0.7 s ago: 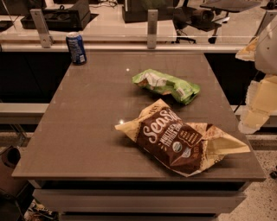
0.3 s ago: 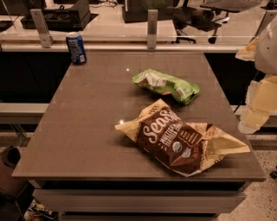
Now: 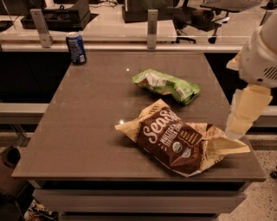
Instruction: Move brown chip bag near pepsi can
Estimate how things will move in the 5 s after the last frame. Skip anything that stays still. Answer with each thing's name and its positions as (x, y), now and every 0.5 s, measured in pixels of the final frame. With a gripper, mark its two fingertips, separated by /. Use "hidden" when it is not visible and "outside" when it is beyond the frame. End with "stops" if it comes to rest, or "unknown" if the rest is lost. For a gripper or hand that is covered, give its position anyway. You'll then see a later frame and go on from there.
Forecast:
brown chip bag: (178, 139) (178, 139) (178, 139) (178, 138) (178, 138) (179, 137) (180, 136) (183, 134) (193, 127) (206, 111) (213, 90)
robot gripper: (233, 136)/(228, 66) (209, 154)/(209, 89) (197, 161)/(200, 101) (191, 162)/(195, 108) (184, 164)/(190, 116) (185, 155)/(188, 131) (185, 150)/(188, 138) (188, 146)/(191, 135) (198, 135)/(201, 124) (210, 120)/(213, 110) (217, 99)/(221, 90)

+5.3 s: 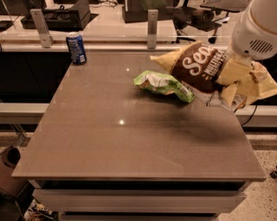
brown chip bag: (217, 75) (209, 55) (197, 41) (187, 32) (174, 34) (157, 37) (143, 37) (130, 37) (122, 38) (119, 39) (117, 40)
robot gripper: (221, 84)/(224, 76) (212, 64)/(216, 57) (198, 49)/(202, 43) (189, 40)/(192, 34) (176, 43)/(180, 36) (160, 45)/(163, 39) (147, 45)/(150, 39) (134, 46)/(137, 40) (126, 46)/(129, 41) (123, 47)/(126, 42) (121, 48)/(124, 42)

